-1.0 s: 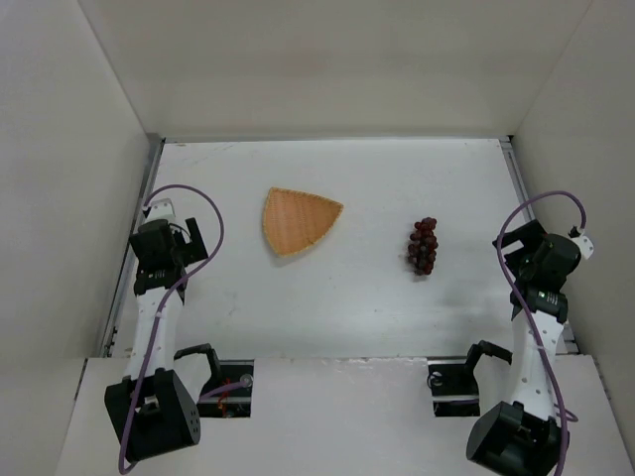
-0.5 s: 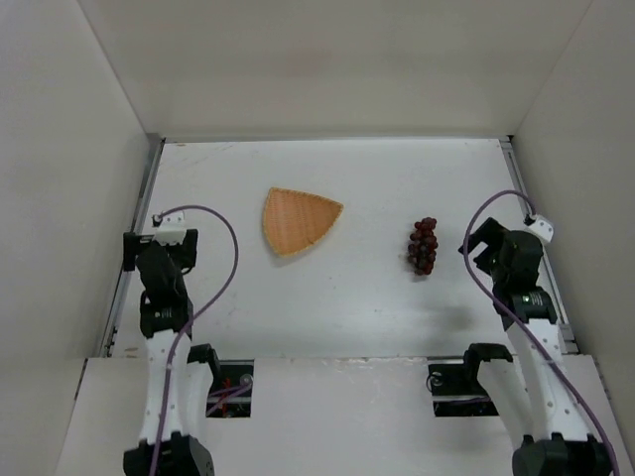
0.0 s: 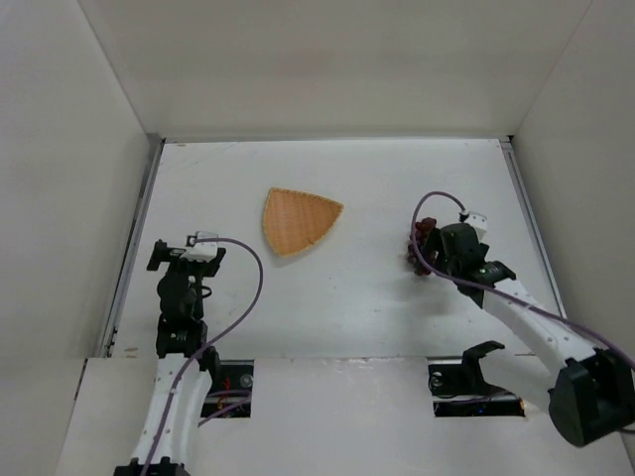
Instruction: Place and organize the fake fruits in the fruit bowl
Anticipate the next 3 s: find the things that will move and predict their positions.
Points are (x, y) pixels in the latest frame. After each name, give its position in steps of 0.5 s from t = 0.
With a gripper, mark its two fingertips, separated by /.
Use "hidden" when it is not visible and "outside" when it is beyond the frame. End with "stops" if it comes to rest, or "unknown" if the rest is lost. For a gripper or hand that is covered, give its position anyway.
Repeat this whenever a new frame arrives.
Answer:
dark red grape bunch: (423, 246) (405, 219) (379, 179) (298, 184) (308, 218) stops
left gripper: (160, 242)/(221, 249) (157, 232)/(210, 225) (142, 242)/(188, 217) (135, 228)/(186, 201) (133, 226)/(186, 202) (141, 228)/(195, 210) (145, 234)/(195, 217)
right gripper: (420, 260)/(418, 238) (403, 225)/(404, 202) (378, 184)/(381, 160) (292, 181)/(298, 156) (310, 185)/(315, 154) (511, 219)/(474, 196) (507, 250)/(472, 227)

